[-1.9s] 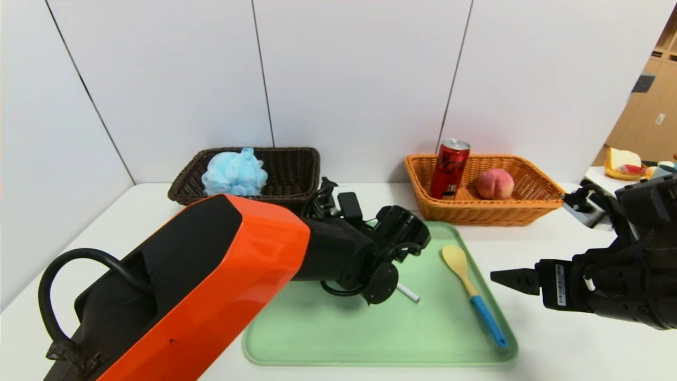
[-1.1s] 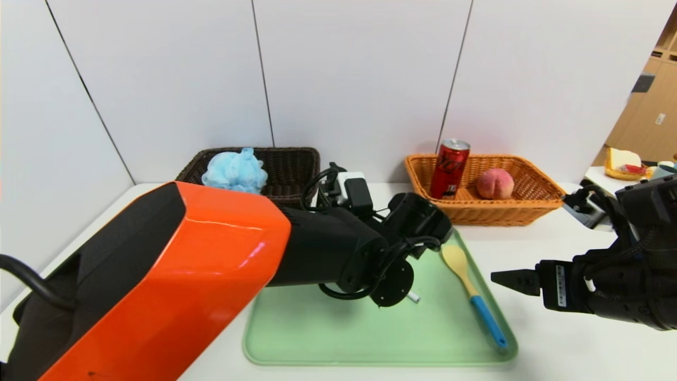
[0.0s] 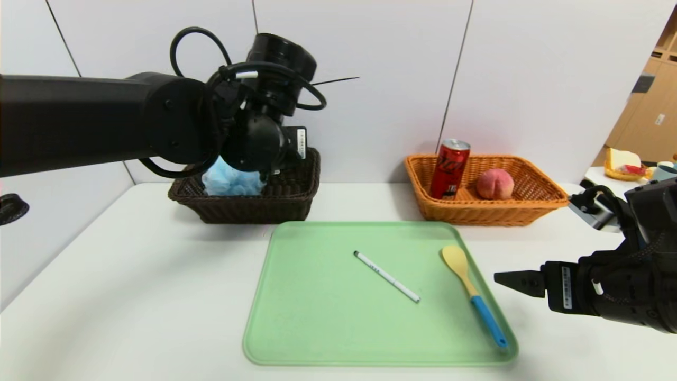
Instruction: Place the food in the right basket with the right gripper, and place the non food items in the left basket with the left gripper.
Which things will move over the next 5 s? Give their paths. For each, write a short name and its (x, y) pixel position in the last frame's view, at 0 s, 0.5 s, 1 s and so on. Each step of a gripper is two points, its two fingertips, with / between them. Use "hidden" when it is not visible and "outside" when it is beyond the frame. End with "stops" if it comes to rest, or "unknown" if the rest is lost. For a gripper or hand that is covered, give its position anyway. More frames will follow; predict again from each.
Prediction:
left gripper: (266, 162)/(295, 160) (259, 159)/(285, 158) (260, 169)/(286, 168) (262, 180)/(287, 179) (253, 179)/(291, 176) (238, 166)/(289, 161) (240, 169)/(307, 162) (241, 178)/(316, 170) (220, 205)/(282, 204) (209, 215)/(233, 216) (199, 224)/(205, 227)
right gripper: (494, 278)/(497, 275) (492, 278)/(495, 275) (487, 276)/(490, 273) (481, 274)/(485, 271) (479, 273)/(482, 270) (480, 274)/(483, 271) (482, 276)/(486, 273) (482, 254)/(486, 251) (471, 242)/(486, 238) (443, 274)/(486, 268) (426, 287)/(489, 287)

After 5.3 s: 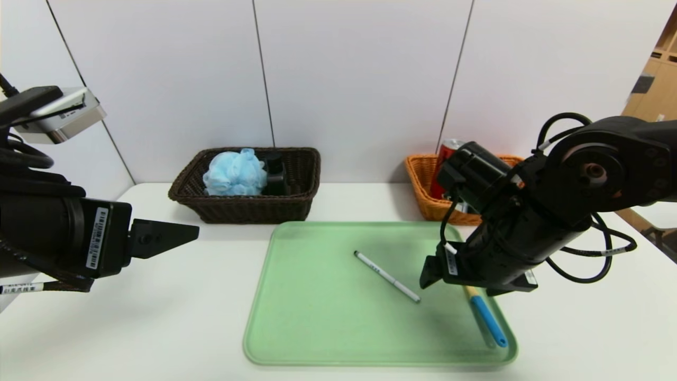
wooden spoon with blue handle: (474, 293) (474, 293) (474, 293) (474, 293) (470, 291) (462, 287) (444, 258) (387, 158) (333, 96) (312, 104) (303, 140)
left gripper: (195, 229)/(200, 232) (193, 235)/(198, 238) (191, 238)/(196, 241) (190, 241)/(195, 244) (187, 239)/(191, 242) (180, 235)/(185, 238) (175, 232)/(180, 235) (173, 223)/(178, 226) (163, 209)/(168, 213) (143, 222)/(147, 228) (135, 231)/(140, 236)
right gripper: (421, 285)/(492, 291) (425, 285)/(494, 293) (426, 288)/(494, 297) (427, 293)/(493, 301) (435, 295)/(482, 300) (445, 293)/(472, 296) (439, 267)/(450, 267) (378, 176)/(389, 172) (323, 118)/(334, 116) (303, 117)/(313, 117) (294, 155)/(305, 156)

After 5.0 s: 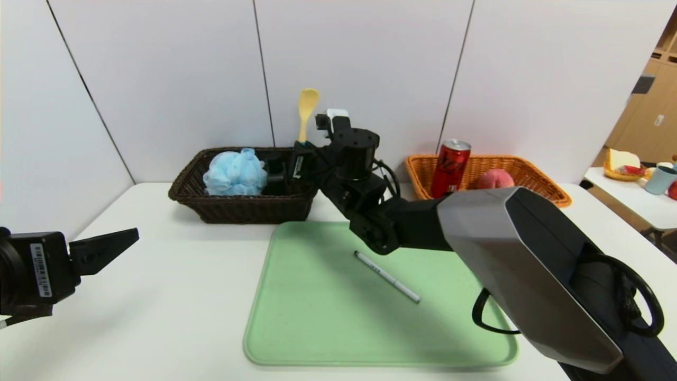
wooden spoon with blue handle: (303, 140) (291, 167) (291, 173) hidden hidden hidden hidden (291, 173) stops
left gripper: (135, 231)/(140, 236) (130, 240)/(135, 245) (144, 165)/(148, 170) (222, 167)/(247, 164) (293, 243)/(351, 224) (325, 261)/(379, 241) (351, 275)/(405, 256) (367, 285)/(427, 270) (367, 289)/(427, 274) (366, 290)/(423, 277) (364, 289)/(417, 279)
right gripper: (294, 155)/(305, 156) (279, 163)/(306, 168) (293, 120)/(325, 121) (390, 169)/(414, 166) (506, 231)/(510, 226) (513, 256)/(516, 252) (520, 274)/(523, 270) (527, 280)/(531, 277) (526, 285)/(529, 281) (526, 289)/(529, 285) (527, 292)/(530, 287)

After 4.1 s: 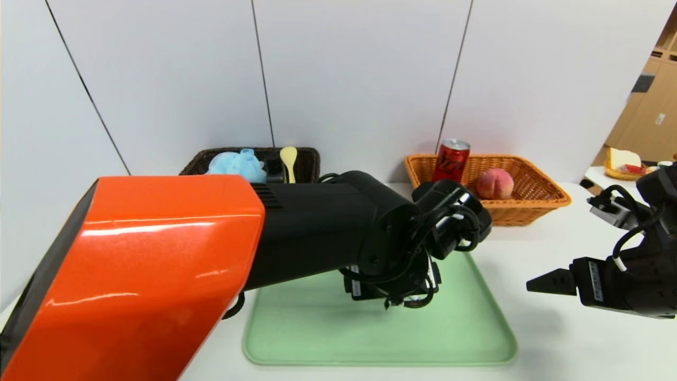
white pen: hidden hidden hidden hidden hidden (381, 288) (385, 272) (328, 207) (254, 148) (240, 149) (250, 165)
left gripper: (367, 290)/(426, 275) (365, 290)/(421, 278) (364, 289)/(416, 280) (365, 290)/(409, 283) (373, 291)/(394, 287) (378, 289)/(386, 288) (381, 272)/(390, 271) (323, 206)/(333, 204) (249, 147)/(258, 143) (235, 149)/(244, 145) (245, 165)/(253, 161)
right gripper: (526, 287)/(529, 283) (527, 290)/(530, 285) (527, 292)/(530, 288) (529, 295)/(532, 290) (531, 295)/(534, 291) (534, 296)/(537, 292) stops

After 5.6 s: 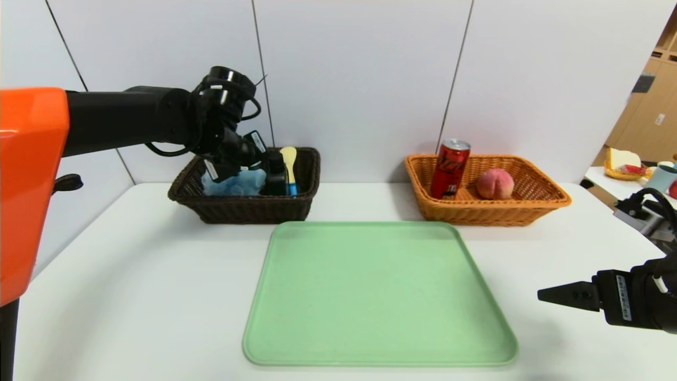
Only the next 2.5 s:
left gripper: (234, 177)/(268, 164) (208, 147)/(251, 130) (98, 150)/(109, 152) outside outside outside
right gripper: (536, 296)/(540, 292) (531, 260)/(535, 255) (555, 226)/(558, 221) (627, 268)/(630, 263) outside outside

